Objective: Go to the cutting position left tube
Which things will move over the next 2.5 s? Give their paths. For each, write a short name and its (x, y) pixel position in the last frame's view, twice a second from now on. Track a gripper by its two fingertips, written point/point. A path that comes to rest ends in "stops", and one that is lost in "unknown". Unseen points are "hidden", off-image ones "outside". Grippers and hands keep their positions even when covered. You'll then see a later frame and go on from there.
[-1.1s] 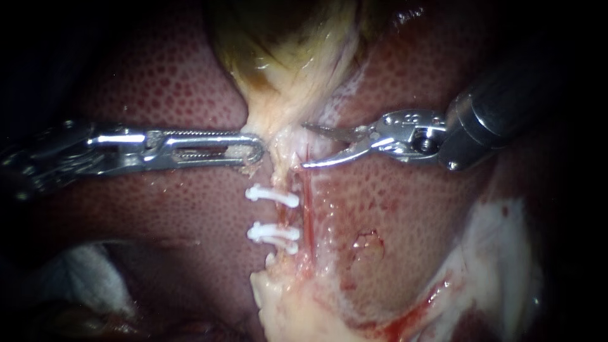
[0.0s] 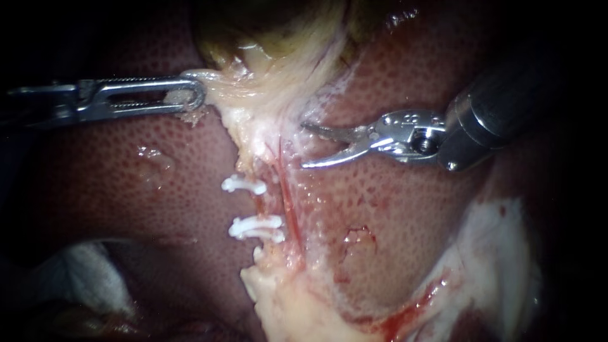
right gripper: (301, 124)/(302, 167) (286, 156)/(287, 197) (272, 188)/(273, 227) (258, 198)/(254, 233) (243, 198)/(237, 237) (228, 198)/(225, 235)

